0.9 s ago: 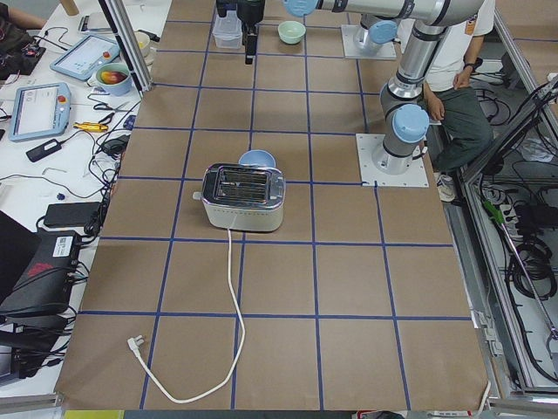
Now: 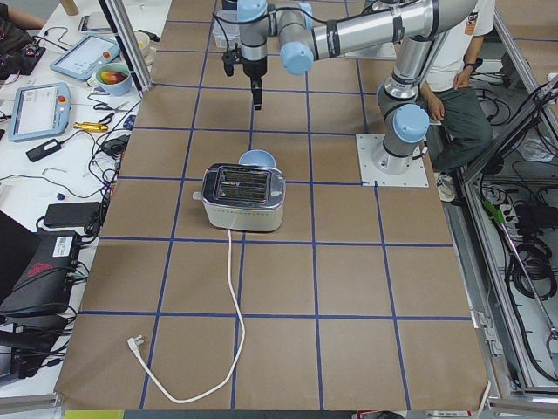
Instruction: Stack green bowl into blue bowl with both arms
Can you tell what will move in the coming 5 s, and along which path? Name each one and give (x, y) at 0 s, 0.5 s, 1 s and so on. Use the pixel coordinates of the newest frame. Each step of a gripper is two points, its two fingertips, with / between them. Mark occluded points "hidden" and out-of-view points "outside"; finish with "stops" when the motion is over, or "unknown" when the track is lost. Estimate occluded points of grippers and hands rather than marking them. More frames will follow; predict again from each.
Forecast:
blue bowl: (257, 163) (257, 163) (257, 162) (255, 159) (254, 119) (255, 90) (259, 85) stops
green bowl: hidden hidden (291, 32) (291, 32) (291, 32) (291, 32) (291, 32) (291, 32) (286, 31) (282, 29) (272, 43)
robot gripper: (258, 110)/(258, 105) (258, 143)/(258, 138) (257, 164)/(257, 159) (256, 153)/(256, 149) (253, 112)/(253, 107) (254, 82)/(254, 78) (257, 77)/(257, 73) (255, 76)/(255, 73) (253, 71)/(253, 67) (251, 66)/(251, 61) (251, 65)/(254, 60)

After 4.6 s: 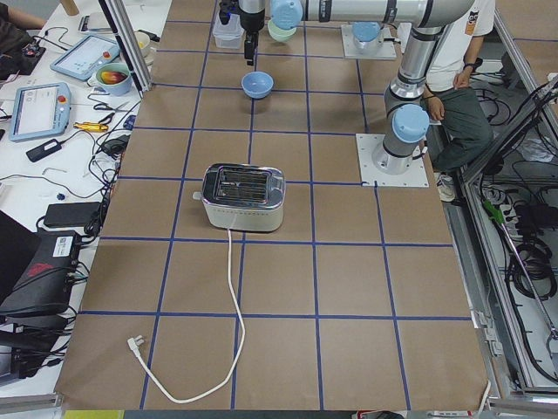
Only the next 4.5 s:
green bowl: (282, 29) (271, 45) (260, 62) (258, 71) (259, 76) stops
robot gripper: (250, 65)/(250, 60) (251, 65)/(254, 60) (252, 65)/(259, 59) (253, 66)/(261, 63) (254, 66)/(262, 66) (254, 65)/(259, 63) (254, 64)/(256, 60) stops

